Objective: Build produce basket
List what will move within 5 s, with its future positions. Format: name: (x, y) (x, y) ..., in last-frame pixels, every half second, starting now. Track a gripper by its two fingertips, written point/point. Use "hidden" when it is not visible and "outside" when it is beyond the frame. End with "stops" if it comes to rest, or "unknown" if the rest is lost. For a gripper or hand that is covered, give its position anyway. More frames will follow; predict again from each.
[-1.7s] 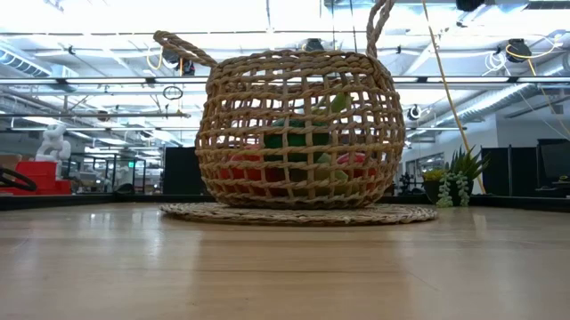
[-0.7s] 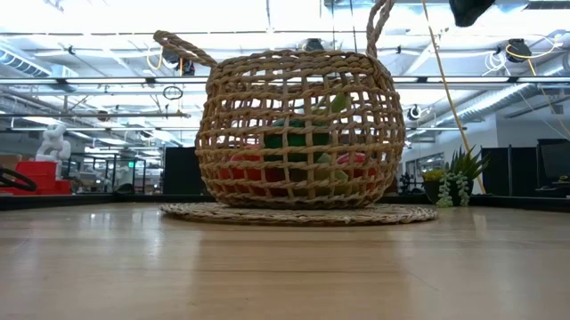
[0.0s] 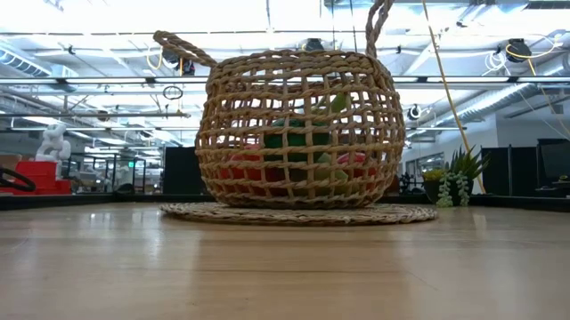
green cucumber: hidden (340, 81) (322, 122) (317, 132) stops

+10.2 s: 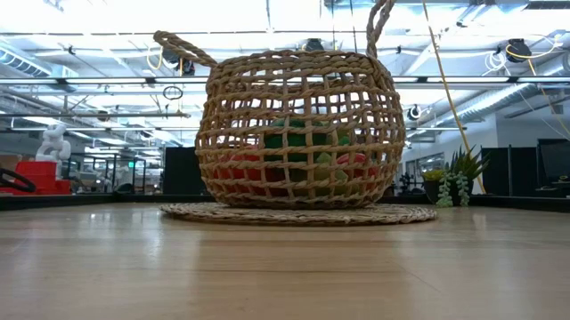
dark grape bunch: hidden (288, 2) (299, 51) (314, 84) (319, 87) (322, 90) (321, 95) (331, 109) stops
green cucumber: (317, 132) (317, 132) (317, 132) (317, 132) (318, 133) (319, 134) (317, 132) (307, 124) stops
left gripper: outside outside (301, 50)/(308, 44) (310, 69)/(319, 62) (310, 72)/(319, 66) (306, 74)/(316, 67) (286, 64)/(300, 52) (274, 36)/(283, 16) outside outside (89, 50)/(137, 25)

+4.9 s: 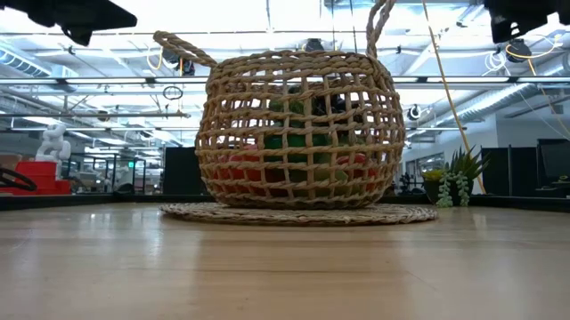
left gripper: (86, 44)/(136, 21) (102, 74)/(139, 38) (105, 88)/(134, 53) (107, 92)/(131, 59) (107, 92)/(131, 59) (107, 93)/(132, 59) (107, 92)/(132, 56) (107, 85)/(134, 46) (107, 85)/(134, 50) (106, 90)/(135, 62) (115, 89)/(137, 59)
right gripper: (486, 5)/(495, 42) (476, 36)/(476, 81) (470, 55)/(471, 95) (473, 50)/(471, 88) (480, 43)/(476, 84) (487, 36)/(480, 82) (490, 28)/(477, 76) (474, 39)/(471, 80) (459, 51)/(468, 85) (454, 59)/(468, 89) (454, 59)/(468, 89)

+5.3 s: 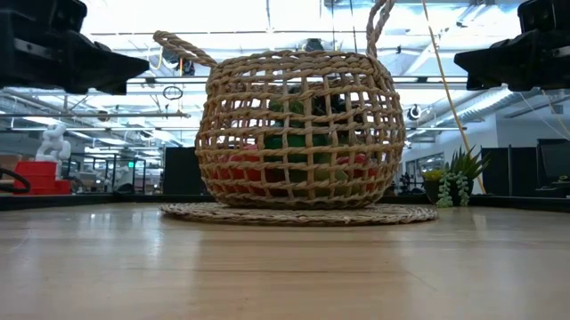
left gripper: (125, 94)/(149, 65) (126, 104)/(147, 74) (118, 101)/(136, 69) (110, 98)/(125, 65) stops

